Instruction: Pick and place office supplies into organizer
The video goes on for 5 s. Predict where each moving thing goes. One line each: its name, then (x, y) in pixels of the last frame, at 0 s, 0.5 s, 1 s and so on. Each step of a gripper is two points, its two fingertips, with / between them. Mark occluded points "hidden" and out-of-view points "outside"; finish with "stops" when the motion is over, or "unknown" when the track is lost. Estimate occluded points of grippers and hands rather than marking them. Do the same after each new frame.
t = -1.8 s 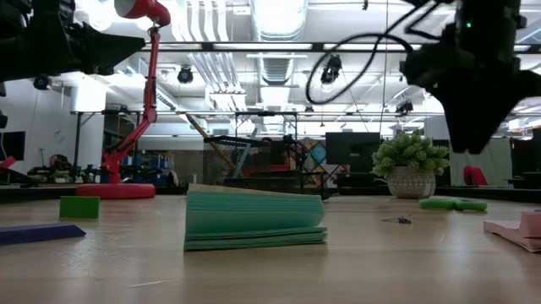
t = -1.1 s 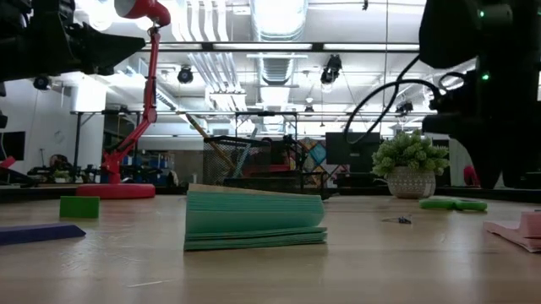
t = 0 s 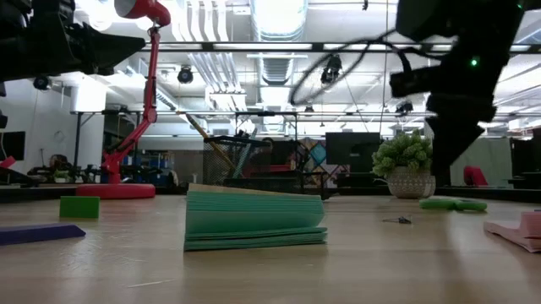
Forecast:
green-handled scissors: (453, 204) (453, 204) (453, 204) (453, 204) (434, 197) (411, 187) (367, 155) (286, 82) (237, 50) (232, 62) (234, 82)
robot's right gripper: (434, 175)/(435, 171) (431, 172)/(416, 166) (435, 199)/(419, 193) (438, 213)/(421, 209) (433, 212)/(431, 212) (404, 199)/(403, 199) (349, 154)/(349, 154) (266, 60)/(266, 60) (235, 23)/(236, 24) (237, 42)/(237, 42) (247, 60)/(247, 60)

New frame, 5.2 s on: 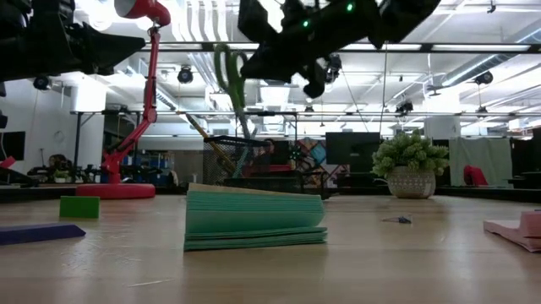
green-handled scissors: (234, 89) (231, 106) (230, 115) (235, 121) (238, 126) (236, 129) (236, 132) (238, 131) (238, 130) (231, 134) (226, 137)
robot's right gripper: (244, 73)/(244, 73) (240, 99)/(240, 99) (240, 92)/(240, 92) (250, 109)/(251, 110) (248, 111)/(252, 112) (239, 114)/(250, 119) (241, 114)/(253, 120) (238, 117)/(251, 123) (246, 110)/(257, 112) (245, 107)/(255, 108) (243, 103)/(252, 104)

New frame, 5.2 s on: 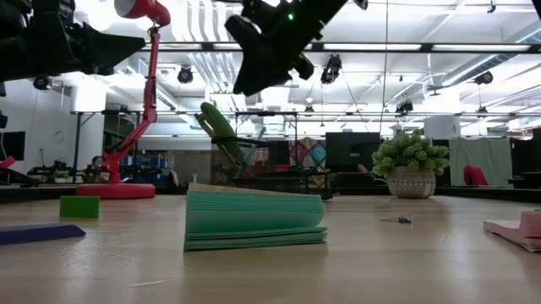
teal sticky note pad: (254, 219) (254, 219) (254, 219) (254, 219) (254, 219) (249, 219) (233, 218) (221, 218) (234, 204) (260, 149) (282, 107)
robot's right gripper: (236, 91)/(244, 92) (231, 47)/(235, 49) (284, 35)/(266, 46) (279, 161)/(256, 147) (303, 188)/(278, 170) (296, 228)/(270, 204) (281, 215)/(265, 196) (271, 210)/(266, 203) (266, 190)/(266, 190) (278, 122)/(278, 122) (308, 89)/(308, 89)

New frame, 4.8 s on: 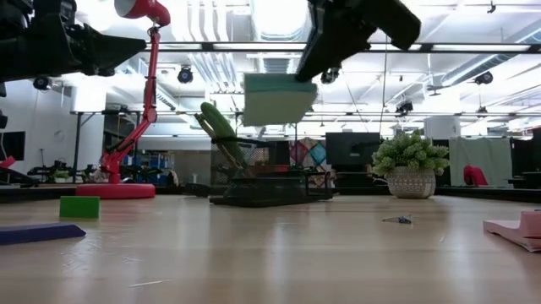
teal sticky note pad: (278, 99) (287, 118) (295, 138) (301, 158) (300, 177) (298, 184) (283, 189) stops
robot's right gripper: (298, 79)/(298, 79) (315, 113)/(315, 113) (312, 131)/(312, 131) (303, 141)/(303, 141) (302, 162)/(302, 162) (303, 169)/(304, 169) (297, 160)/(302, 155) (288, 71)/(291, 75) outside/(451, 22) outside/(532, 112) outside

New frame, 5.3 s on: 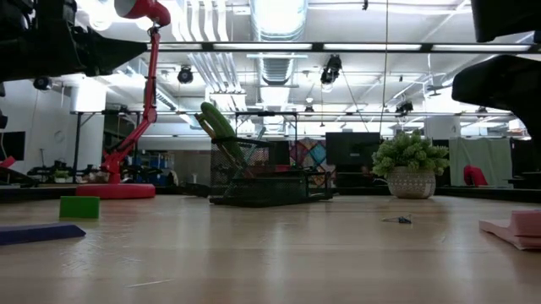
pink sticky note pad: (518, 230) (514, 229) (507, 209) (485, 173) (414, 156) (344, 139) (311, 138) (305, 147) (299, 156) (300, 166) (300, 175)
robot's right gripper: outside outside outside (527, 143)/(527, 143) (399, 111)/(399, 111) (331, 120)/(331, 120) (302, 131)/(302, 131) (299, 140)/(299, 140) (304, 147)/(304, 147) (303, 154)/(303, 154) (303, 154)/(304, 154)

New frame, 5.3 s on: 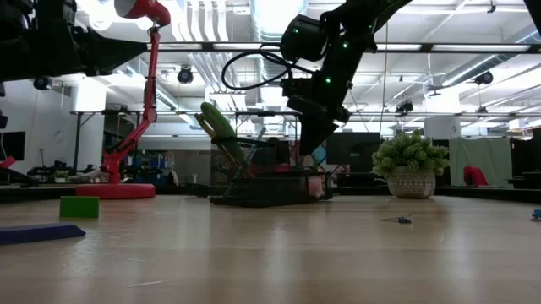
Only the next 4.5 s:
pink sticky note pad: (300, 181) (300, 182) (300, 183) (296, 183) (288, 183) (284, 183) stops
robot's right gripper: (301, 155)/(305, 154) (297, 150)/(303, 150) (322, 172)/(321, 170) (320, 186)/(320, 186) (306, 180)/(306, 180) (313, 173)/(313, 173) (312, 140)/(311, 144) (350, 122)/(349, 130) (399, 174)/(401, 176) (414, 209)/(413, 207)

